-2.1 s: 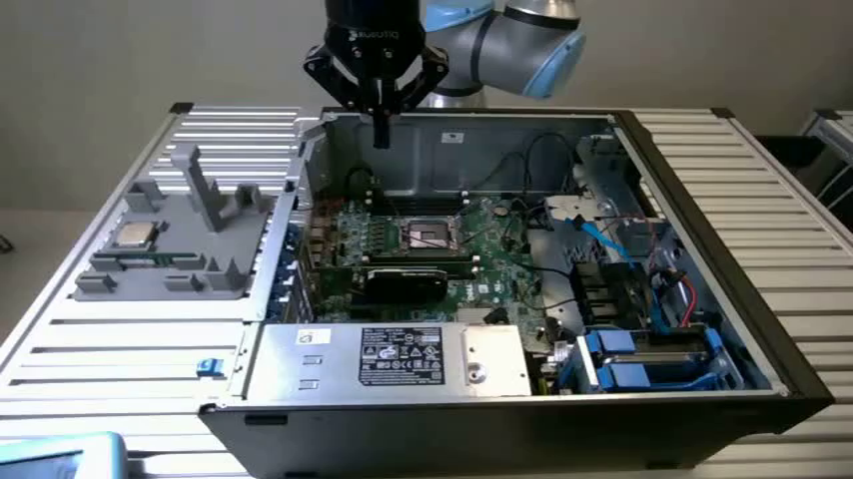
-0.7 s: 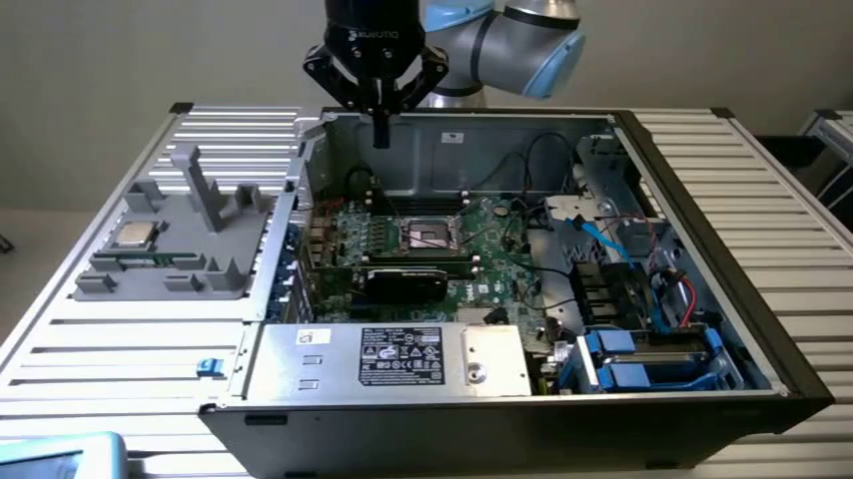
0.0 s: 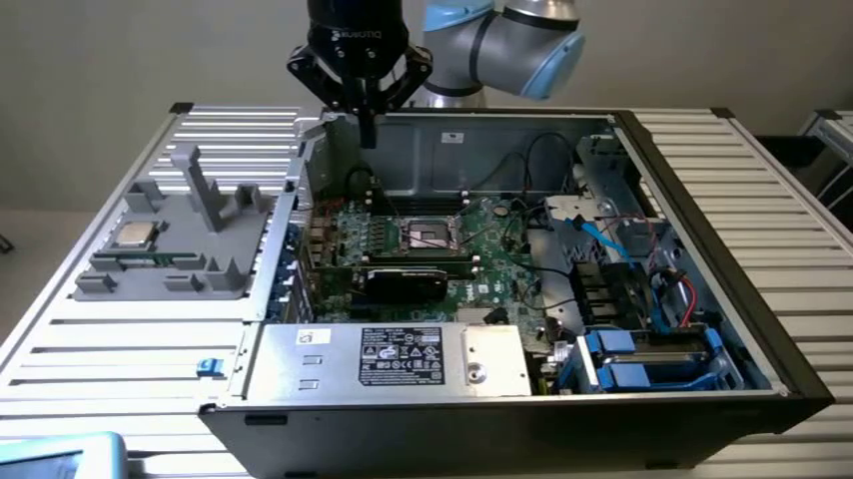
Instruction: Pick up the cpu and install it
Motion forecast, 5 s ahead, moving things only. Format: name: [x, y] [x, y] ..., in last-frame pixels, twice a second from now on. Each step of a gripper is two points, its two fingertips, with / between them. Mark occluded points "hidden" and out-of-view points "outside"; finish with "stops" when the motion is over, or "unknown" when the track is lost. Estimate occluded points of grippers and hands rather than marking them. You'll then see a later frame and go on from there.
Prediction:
gripper: [372, 144]/[371, 144] [361, 144]/[360, 144] [348, 144]/[347, 144] [332, 144]/[331, 144] [316, 144]/[315, 144] [298, 144]/[297, 144] [283, 144]/[282, 144] [266, 144]/[265, 144] [252, 144]/[251, 144] [239, 144]/[238, 144] [220, 143]/[219, 143]

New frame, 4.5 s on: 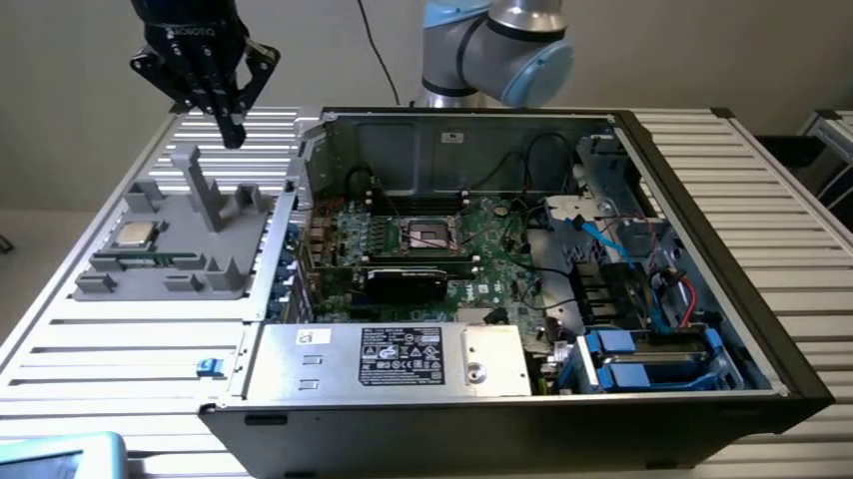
gripper: [239, 144]/[238, 144] [220, 143]/[219, 143] [199, 143]/[199, 143] [178, 144]/[177, 144] [156, 144]/[155, 144] [135, 145]/[134, 145] [129, 142]/[128, 142] [128, 139]/[127, 139] [112, 136]/[111, 136] [93, 137]/[92, 137] [76, 139]/[75, 139]

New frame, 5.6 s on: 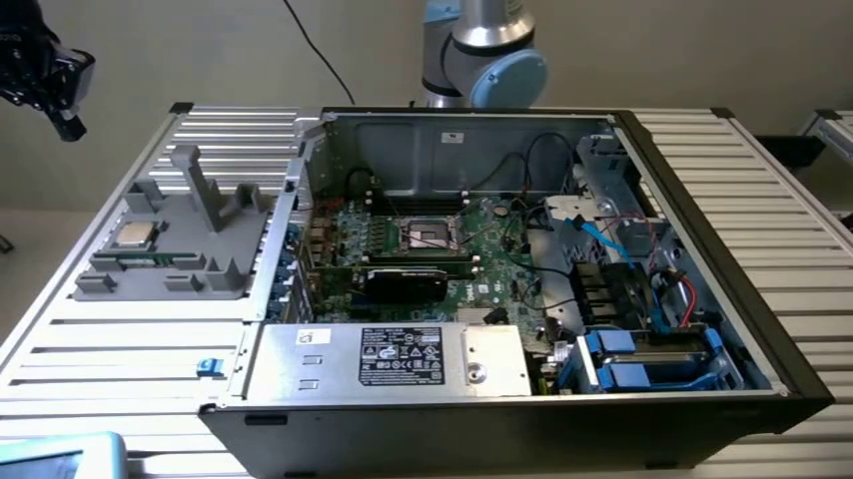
gripper: [76, 137]/[75, 137] [72, 137]/[71, 137] [75, 138]/[74, 138] [75, 138]/[74, 138] [75, 138]/[74, 138] [75, 138]/[74, 138] [83, 138]/[65, 138] [91, 137]/[57, 136] [95, 135]/[51, 136] [96, 136]/[51, 137] [99, 142]/[54, 143]

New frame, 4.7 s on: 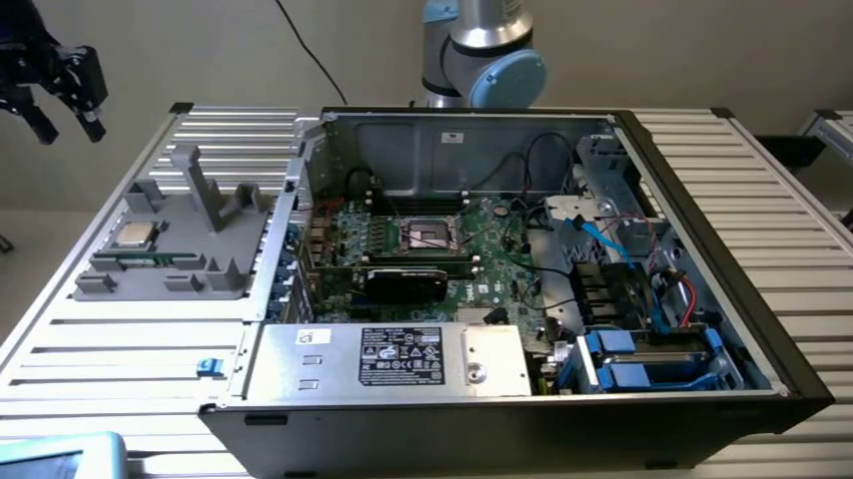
gripper: [97, 138]/[52, 139] [100, 144]/[55, 145] [105, 149]/[55, 150] [105, 154]/[56, 155] [106, 154]/[56, 155] [108, 156]/[58, 157] [113, 161]/[64, 163] [116, 168]/[68, 169] [117, 174]/[69, 175] stops

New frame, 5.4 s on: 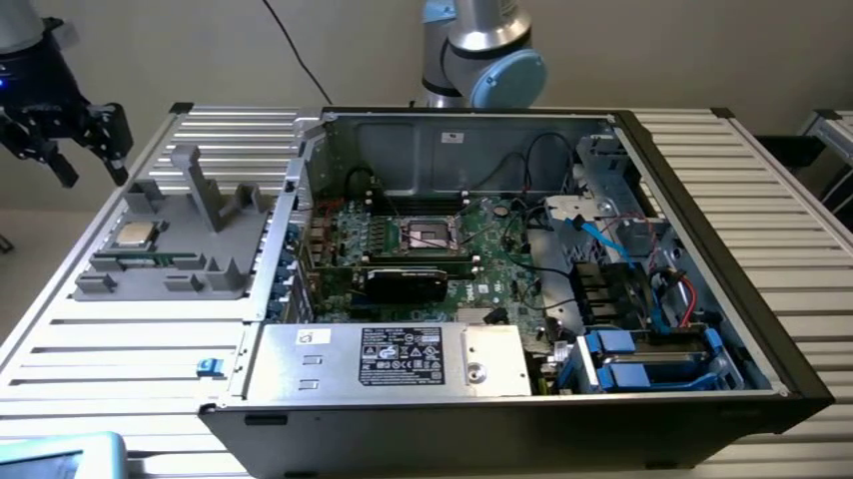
gripper: [121, 181]/[74, 183] [122, 186]/[75, 187] [124, 193]/[77, 194] [127, 198]/[78, 200] [132, 203]/[81, 205] [138, 209]/[87, 210] [143, 212]/[93, 213] [146, 216]/[96, 218] [149, 221]/[100, 222] stops

